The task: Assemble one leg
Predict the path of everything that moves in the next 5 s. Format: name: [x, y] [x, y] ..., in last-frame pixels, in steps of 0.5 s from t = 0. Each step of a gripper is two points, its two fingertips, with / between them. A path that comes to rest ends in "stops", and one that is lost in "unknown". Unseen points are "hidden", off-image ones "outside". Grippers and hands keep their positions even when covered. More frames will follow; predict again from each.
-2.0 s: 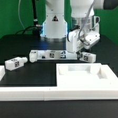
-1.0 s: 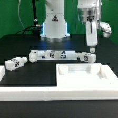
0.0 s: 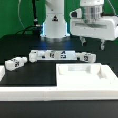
gripper: [86, 46]/[100, 49] [85, 48]/[102, 48] [85, 48]/[98, 46] [89, 49]/[99, 47] [87, 48]/[98, 45] [86, 51]/[97, 49] [83, 50]/[94, 49] [83, 53]/[95, 53] [84, 55]/[95, 56] [83, 55]/[95, 56] [82, 55]/[93, 56]

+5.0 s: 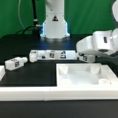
white table leg with tags: [86, 57] [86, 57] [84, 58] [83, 58] [79, 58] [78, 53] [82, 46] [86, 40] [90, 36] [93, 43] [98, 51]
gripper: [82, 55]/[93, 56] [80, 56]/[92, 56] [78, 57]/[89, 55] [77, 58]/[89, 58] [78, 58]/[84, 59] [77, 52]/[83, 52] [70, 38]/[78, 39] [80, 36]/[88, 36] [84, 31]/[94, 32] [89, 40]/[99, 40] [91, 45]/[101, 45]

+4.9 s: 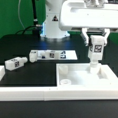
white table leg with tags: [96, 50] [104, 55] [109, 62] [108, 66] [107, 70] [106, 70] [107, 70] [106, 70] [104, 70] [102, 70] [103, 71]
white square tabletop: [83, 77] [83, 77] [83, 77] [83, 76] [82, 76] [82, 76] [82, 76] [82, 76] [82, 76] [80, 76] [81, 76]
gripper: [91, 44]/[101, 45] [98, 49]/[107, 49] [103, 57]/[113, 57] [103, 61]/[113, 61] [101, 65]/[111, 65] [101, 65]/[110, 66] [92, 64]/[113, 64] [90, 63]/[113, 62] [91, 65]/[111, 65] [96, 65]/[107, 66] [96, 66]/[105, 68]

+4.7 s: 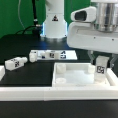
white table leg with tags: [101, 70] [104, 71] [107, 71] [107, 71] [107, 71] [107, 71] [106, 71] [106, 71] [106, 71] [106, 71] [105, 71]
white square tabletop: [79, 76] [82, 76] [83, 77] stops
gripper: [96, 65]/[107, 67] [100, 66]/[106, 69] [97, 64]/[109, 68] [96, 63]/outside [95, 66]/[116, 67] [100, 66]/[111, 67] [102, 65]/[107, 68] [97, 64]/[111, 69] [94, 64]/[117, 67] [94, 65]/[116, 67] [100, 65]/[110, 67]

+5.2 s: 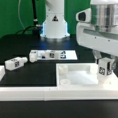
white table leg with tags: [105, 71] [108, 72] [106, 72] [106, 72] [106, 72] [105, 72] [105, 72] stops
gripper: [101, 65]/[109, 68] [107, 65]/[108, 69] [101, 64]/[116, 71] [99, 65]/outside [95, 67]/[116, 69] [100, 67]/[110, 69] [101, 68]/[109, 70] [107, 67]/[109, 71] [99, 67]/[115, 72] [95, 67]/[117, 69] [96, 68]/[116, 69]

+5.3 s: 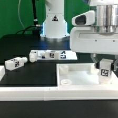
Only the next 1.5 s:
gripper: [100, 68]/[111, 69] [100, 67]/[107, 70] [104, 67]/[104, 70] [104, 66]/[103, 70]

